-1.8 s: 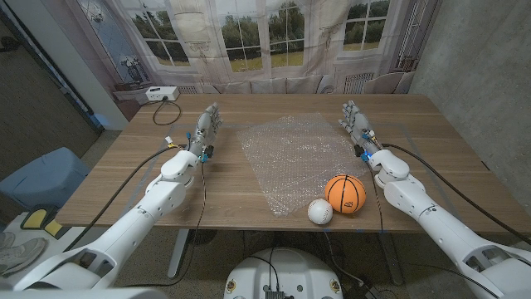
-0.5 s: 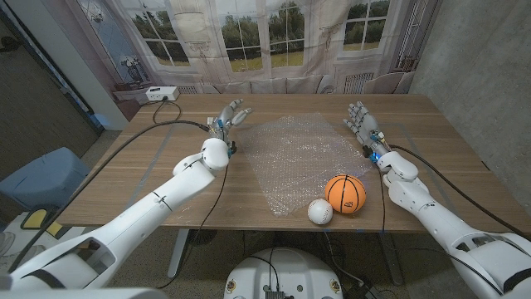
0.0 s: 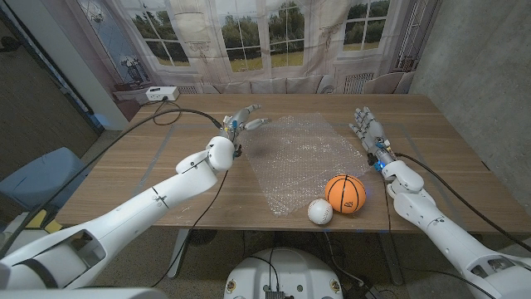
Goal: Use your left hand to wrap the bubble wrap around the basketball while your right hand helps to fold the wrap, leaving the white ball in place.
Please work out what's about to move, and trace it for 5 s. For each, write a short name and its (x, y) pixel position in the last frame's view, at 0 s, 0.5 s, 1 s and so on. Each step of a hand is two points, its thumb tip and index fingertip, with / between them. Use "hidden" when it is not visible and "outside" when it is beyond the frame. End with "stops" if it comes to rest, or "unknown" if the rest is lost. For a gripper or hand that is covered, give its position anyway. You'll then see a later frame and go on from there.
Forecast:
clear bubble wrap sheet: (301, 159) (301, 159) (301, 159) (301, 159) (301, 159) (301, 159) (300, 159) (297, 157) (293, 151) (292, 143) (301, 142)
left robot hand: (270, 120)/(261, 106) (276, 136)/(275, 119) (284, 152)/(287, 136) (290, 167)/(297, 152) (289, 179)/(297, 165) (288, 192)/(297, 178) (286, 200)/(295, 186) (286, 199)/(295, 187) (291, 189)/(295, 179) (297, 168)/(300, 159) (308, 154)/(311, 145)
right robot hand: (349, 125)/(364, 107) (352, 126)/(367, 110) (355, 128)/(371, 113) (359, 130)/(376, 115) (360, 131)/(378, 116) (362, 132)/(379, 117) (363, 133)/(380, 118) (363, 133)/(381, 118) (363, 132)/(380, 117) (364, 130)/(380, 115) (370, 127)/(383, 111)

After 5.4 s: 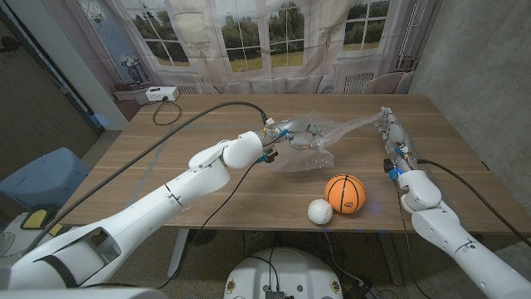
clear bubble wrap sheet: (310, 144) (320, 148) (327, 154) (335, 159) (341, 164) (346, 170) (349, 176) stops
left robot hand: (317, 146)/(321, 137) (330, 147)/(336, 137) (344, 149)/(350, 139) (357, 152)/(365, 143) (368, 161)/(375, 151) (373, 166)/(382, 156) (373, 169)/(385, 158) (366, 172)/(378, 153) (363, 171)/(368, 143) (358, 181)/(361, 151) (354, 192)/(359, 161)
right robot hand: (375, 124)/(387, 108) (388, 119)/(394, 103) (397, 120)/(404, 102) (404, 123)/(412, 105) (409, 127)/(418, 109) (410, 127)/(419, 110) (409, 126)/(418, 109) (406, 126)/(415, 109) (402, 126)/(410, 110) (401, 130)/(409, 114) (401, 137)/(410, 120)

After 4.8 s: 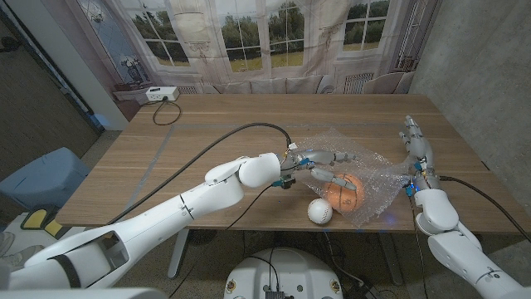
clear bubble wrap sheet: (352, 176) (352, 178) (351, 183) (348, 183) (339, 181) (329, 174) (327, 163) (329, 149) (331, 133) (333, 120) (335, 112)
small orange basketball: (344, 193) (345, 194) (345, 197) (344, 196) (341, 193) (338, 185) (335, 169) (336, 154) (338, 134) (341, 114) (348, 97)
left robot hand: (355, 188)/(357, 157) (352, 199)/(362, 168) (350, 203)/(356, 173) (348, 202)/(351, 173) (348, 198)/(347, 170) (346, 189)/(341, 161) (342, 174)/(336, 145) (343, 158)/(333, 128) (343, 135)/(331, 110) (344, 113)/(329, 94) (345, 93)/(330, 80)
right robot hand: (400, 133)/(408, 116) (403, 142)/(412, 125) (407, 148)/(416, 132) (407, 148)/(416, 131) (407, 146)/(416, 130) (406, 143)/(414, 127) (404, 141)/(412, 124) (399, 140)/(407, 123) (388, 140)/(397, 124) (377, 141)/(389, 123) (365, 140)/(382, 121)

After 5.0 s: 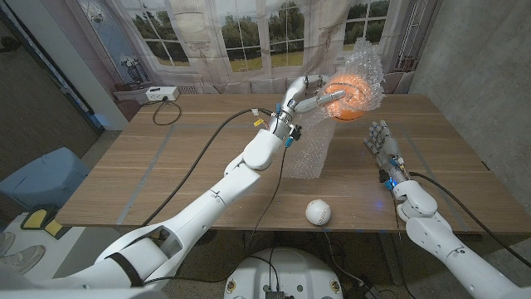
clear bubble wrap sheet: (335, 112) (339, 107) (340, 110) (337, 108) (337, 115) (331, 125) (322, 131) (316, 135) (309, 139) (302, 147) (297, 153)
small orange basketball: (348, 97) (354, 86) (355, 84) (353, 85) (349, 88) (342, 98) (333, 109) (324, 117) (316, 127) (306, 140) (300, 148)
left robot hand: (345, 93)/(330, 80) (347, 80)/(332, 72) (346, 76)/(332, 73) (346, 77)/(331, 76) (343, 81)/(328, 78) (340, 91)/(324, 86) (334, 103)/(317, 94) (329, 114)/(310, 101) (324, 125)/(305, 108) (315, 138)/(299, 121) (309, 146)/(296, 129)
right robot hand: (365, 140)/(382, 121) (356, 137)/(373, 115) (352, 133)/(368, 108) (346, 133)/(360, 110) (342, 130)/(351, 114) (337, 130)/(339, 117) (330, 131)/(328, 121) (323, 134)/(319, 124) (319, 134)/(315, 123) (314, 133)/(313, 120) (315, 125)/(315, 113)

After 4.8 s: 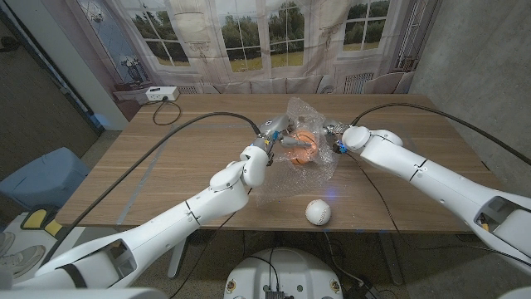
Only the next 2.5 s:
left robot hand: (309, 145)/(295, 129) (309, 147)/(297, 130) (309, 149)/(298, 132) (312, 149)/(304, 130) (311, 148)/(311, 125) (323, 140)/(317, 110)
right robot hand: (312, 132)/(311, 119) (319, 114)/(322, 104) (325, 96)/(333, 90) (331, 81)/(340, 76) (336, 78)/(344, 71) (340, 76)/(347, 69)

